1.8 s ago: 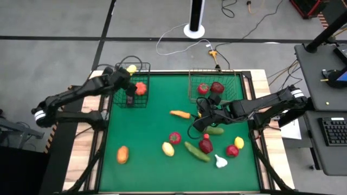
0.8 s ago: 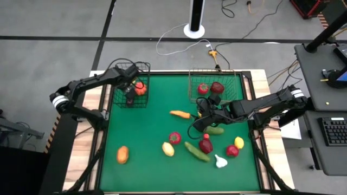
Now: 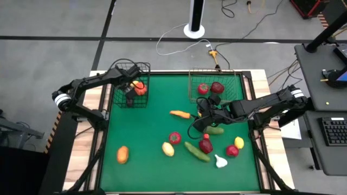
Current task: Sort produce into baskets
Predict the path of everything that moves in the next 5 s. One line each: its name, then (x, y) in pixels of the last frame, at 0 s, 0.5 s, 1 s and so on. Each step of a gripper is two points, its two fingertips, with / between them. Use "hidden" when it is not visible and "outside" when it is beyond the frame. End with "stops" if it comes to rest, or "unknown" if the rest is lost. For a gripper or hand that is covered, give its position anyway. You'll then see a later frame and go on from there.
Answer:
yellow lemon: (202, 113) (202, 113) (202, 113) hidden hidden hidden (202, 113) (201, 113) (196, 110) (189, 97) hidden
robot's left gripper: (122, 83)/(125, 88) (122, 81)/(126, 85) (129, 81)/(134, 86) (132, 83)/(136, 88) (133, 83)/(137, 89) (134, 82)/(138, 88) (136, 84)/(140, 89) (136, 82)/(140, 88) (136, 83)/(140, 89) (139, 89)/(142, 95) (140, 94)/(143, 100)
robot's right gripper: (191, 115)/(199, 103) (191, 115)/(199, 106) (188, 121)/(197, 113) (195, 121)/(206, 115) (196, 114)/(208, 110) (197, 115)/(208, 112) (196, 115)/(206, 113) (198, 114)/(204, 113) (194, 114)/(199, 112) (187, 102)/(192, 98) (206, 85)/(212, 82)

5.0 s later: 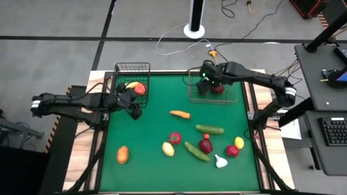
green cucumber: (210, 129) (210, 129) (210, 129) (210, 129) (210, 129) (210, 129) (210, 129) (210, 129) (208, 127) (197, 120) (173, 126)
robot's left gripper: (140, 94)/(143, 100) (140, 95)/(143, 100) (140, 97)/(144, 102) (143, 108)/(145, 114) (145, 116)/(147, 123) (146, 118)/(148, 124) (149, 118)/(150, 125) (149, 118)/(150, 125) (151, 118)/(152, 125) (160, 117)/(160, 124) (164, 121)/(162, 132)
robot's right gripper: (206, 85)/(212, 82) (210, 87)/(216, 84) (210, 90)/(217, 86) (203, 92)/(212, 87) (198, 109)/(205, 101) (210, 128)/(214, 119) (216, 131)/(218, 121) (215, 135)/(216, 125) (215, 134)/(215, 127) (200, 127)/(202, 121) (168, 129)/(169, 122)

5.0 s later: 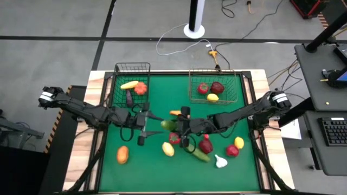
green cucumber: (173, 126) (169, 129) (151, 111) (134, 93) hidden hidden (135, 99) stops
robot's left gripper: (164, 121)/(162, 132) (166, 125)/(164, 135) (164, 118)/(164, 125) (141, 85)/(144, 90) (136, 85)/(140, 89) (137, 86)/(142, 91) (135, 80)/(140, 85) (139, 85)/(143, 91) (144, 96)/(146, 103) stops
robot's right gripper: (168, 129)/(169, 122) (164, 130)/(164, 123) (164, 129)/(165, 118) (168, 113)/(174, 102) (168, 115)/(174, 104) (168, 115)/(174, 104) (169, 115)/(176, 104) (179, 121)/(186, 111) (196, 133)/(202, 125) (220, 143)/(231, 136) (231, 158)/(245, 157)

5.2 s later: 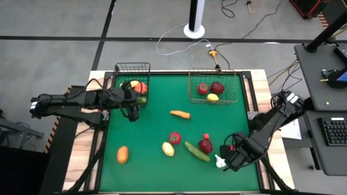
red apple: (232, 151) (232, 151) (232, 149) (230, 145) (225, 136) (211, 115) (204, 94) (200, 87) (199, 87) (197, 95) hidden
robot's left gripper: (145, 95)/(147, 103) (147, 94)/(149, 102) (148, 93)/(150, 101) (151, 96)/(152, 104) (151, 96)/(153, 104) (152, 101)/(154, 109) (150, 106)/(152, 113) (147, 106)/(149, 114) (147, 106)/(149, 113) (146, 107)/(148, 114) (147, 114)/(149, 120)
robot's right gripper: (231, 155)/(245, 155) (227, 153)/(241, 154) (226, 153)/(239, 154) (225, 151)/(236, 152) (221, 147)/(232, 147) (206, 121)/(216, 116) (201, 85)/(210, 81) (195, 90)/(203, 86) (193, 90)/(202, 85) (192, 84)/(202, 79) (189, 91)/(198, 83)

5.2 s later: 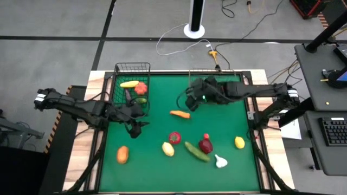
orange carrot: (181, 114) (181, 114) (181, 114) (179, 113) (172, 106) (165, 99) (152, 90) (131, 77) (130, 77) hidden (123, 86)
robot's left gripper: (148, 116)/(149, 123) (159, 116)/(159, 124) (169, 112)/(169, 119) (178, 110)/(177, 117) (177, 111)/(177, 115) (175, 111)/(175, 112) (146, 90)/(147, 91) (124, 82)/(126, 83) (123, 80)/(127, 83) (133, 88)/(137, 93) (143, 97)/(145, 103)
robot's right gripper: (186, 96)/(195, 86) (184, 108)/(192, 96) (184, 108)/(192, 96) (184, 108)/(192, 97) (184, 109)/(192, 97) (184, 109)/(192, 97) (184, 109)/(192, 97) (184, 109)/(192, 97) (184, 109)/(192, 97) (183, 117)/(190, 105) (192, 133)/(201, 125)

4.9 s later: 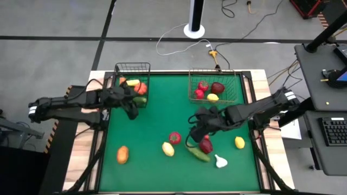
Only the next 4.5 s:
dark red apple: (205, 146) (205, 146) hidden hidden (207, 146) (209, 145) (205, 134) (199, 122) hidden hidden
robot's left gripper: (142, 96)/(144, 102) (146, 96)/(148, 103) (150, 96)/(152, 103) (152, 97)/(154, 104) (153, 97)/(154, 104) (153, 97)/(154, 104) (153, 97)/(155, 104) (152, 98)/(154, 104) (149, 101)/(151, 108) (149, 106)/(150, 112)
robot's right gripper: (190, 129)/(199, 119) (201, 150)/(211, 141) (201, 152)/(211, 143) (200, 149)/(210, 140) (201, 149)/(210, 141) (203, 147)/(211, 140) (197, 134)/(206, 128) (189, 114)/(199, 106) (186, 92)/(196, 84) (195, 79)/(205, 73)

